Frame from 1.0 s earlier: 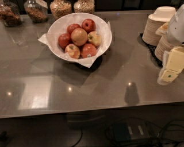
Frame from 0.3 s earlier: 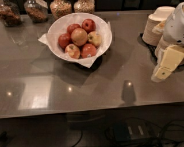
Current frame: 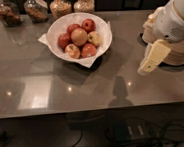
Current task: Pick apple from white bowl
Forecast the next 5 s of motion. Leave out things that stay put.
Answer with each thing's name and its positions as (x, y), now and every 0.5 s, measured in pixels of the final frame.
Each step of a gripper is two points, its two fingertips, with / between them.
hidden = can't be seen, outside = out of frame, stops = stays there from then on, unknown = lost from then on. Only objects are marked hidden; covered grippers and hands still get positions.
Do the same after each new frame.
robot gripper: (142, 73)/(141, 69) (118, 59)/(119, 56) (97, 48)/(97, 45) (88, 45)/(89, 42) (84, 44)/(85, 42) (78, 45)/(79, 42) (75, 44)/(76, 41) (73, 42)/(77, 37) (73, 45)/(79, 34) (73, 48)/(80, 34) (74, 47)/(80, 34)

